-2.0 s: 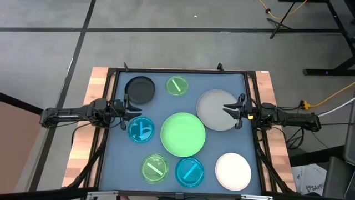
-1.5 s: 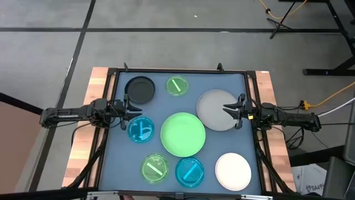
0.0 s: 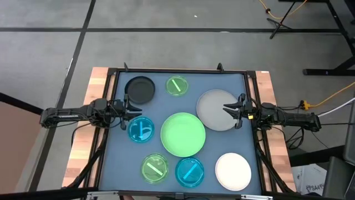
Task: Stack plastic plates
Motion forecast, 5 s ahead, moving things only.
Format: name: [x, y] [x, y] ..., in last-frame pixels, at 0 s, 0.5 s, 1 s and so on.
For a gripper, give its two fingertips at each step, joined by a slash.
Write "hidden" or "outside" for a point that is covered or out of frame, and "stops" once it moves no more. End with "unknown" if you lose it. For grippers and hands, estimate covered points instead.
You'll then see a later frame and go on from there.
robot's right gripper: [224, 108]/[224, 105] [224, 108]/[224, 105] [224, 108]/[224, 105] [224, 110]/[224, 104] [226, 108]/[226, 100] [216, 106]/[217, 98] [195, 106]/[198, 98] [182, 108]/[186, 100] [181, 109]/[184, 102] [181, 113]/[184, 106] [182, 114]/[186, 107]

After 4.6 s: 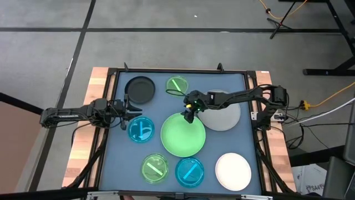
light green plastic plate: [183, 134] [183, 134] [183, 134] [183, 134] [183, 134] [182, 135] [180, 135] [182, 135] [185, 132] [195, 124] [207, 120]
robot's right gripper: [181, 113]/[185, 107] [183, 114]/[186, 107] [183, 117]/[186, 110] [183, 117]/[186, 110] [184, 116]/[185, 112] [184, 115]/[185, 114] [184, 116]/[184, 116] [184, 117]/[184, 117] [188, 109]/[188, 109] [199, 102]/[199, 102] [211, 100]/[211, 100]

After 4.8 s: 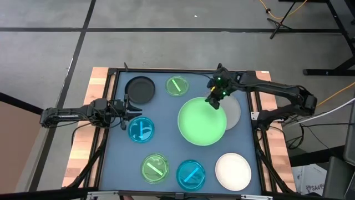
light green plastic plate: [202, 121] [214, 119] [219, 113] [221, 110] stops
robot's left gripper: [142, 111]/[142, 114] [142, 111]/[142, 114] [142, 111]/[142, 114] [142, 111]/[142, 114] [142, 111]/[142, 114] [142, 111]/[142, 114] [142, 111]/[142, 114] [142, 111]/[142, 114] [142, 111]/[142, 114] [141, 104]/[141, 107] [139, 99]/[139, 101]
robot's right gripper: [206, 100]/[206, 100] [217, 99]/[217, 99] [223, 94]/[223, 94] [225, 92]/[225, 92] [226, 91]/[226, 91] [228, 90]/[228, 90] stops

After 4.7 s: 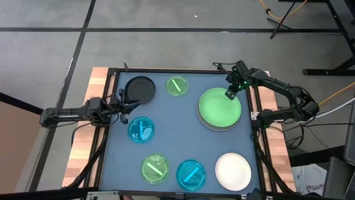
robot's left gripper: [139, 100]/[140, 103] [140, 98]/[140, 101] [147, 96]/[148, 99] [156, 97]/[157, 99] [156, 94]/[157, 97] [153, 94]/[155, 97] [152, 98]/[154, 100] stops

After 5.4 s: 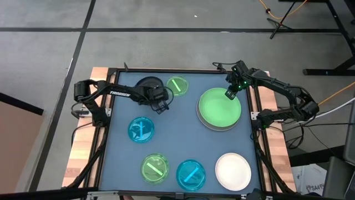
black plastic plate: [149, 91] [165, 86] [173, 87] [176, 90] [177, 91] [177, 91] [176, 89] [174, 87] [175, 87] [177, 87] [179, 89]
robot's left gripper: [159, 99]/[159, 99] [172, 95]/[172, 96] [175, 102]/[175, 102] [176, 105]/[176, 105] [176, 107]/[176, 107] [176, 107]/[176, 107] [175, 103]/[175, 103] [174, 102]/[174, 102] [176, 102]/[176, 103] [178, 103]/[178, 103] [179, 105]/[179, 105]
robot's right gripper: [228, 90]/[230, 88] [228, 90]/[230, 88] [222, 88]/[223, 87] [213, 86]/[214, 86] [201, 89]/[201, 89] [197, 85]/[199, 85] [198, 83]/[200, 83] [198, 82]/[199, 82] [193, 84]/[195, 84] stops

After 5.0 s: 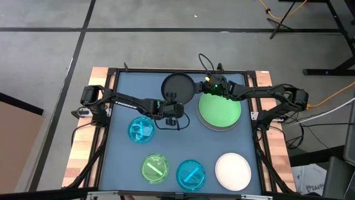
black plastic plate: [179, 89] [179, 89] [180, 88] [180, 89] [182, 89] [185, 87] [188, 84] [196, 82] [210, 89] [214, 94] [218, 100]
robot's left gripper: [179, 105]/[179, 105] [180, 104]/[180, 104] [181, 103]/[181, 104] [181, 103]/[181, 104] [182, 107]/[182, 109] [184, 114]/[184, 117] [184, 121]/[184, 123] [184, 121]/[183, 123] [184, 117]/[183, 120] stops
robot's right gripper: [194, 83]/[195, 83] [192, 86]/[194, 86] [192, 86]/[193, 86] [193, 85]/[193, 85] [194, 85]/[194, 85] [196, 81]/[196, 81] [199, 80]/[199, 80] [206, 76]/[206, 76] [221, 82]/[221, 82] [230, 95]/[230, 95] [232, 95]/[232, 95]

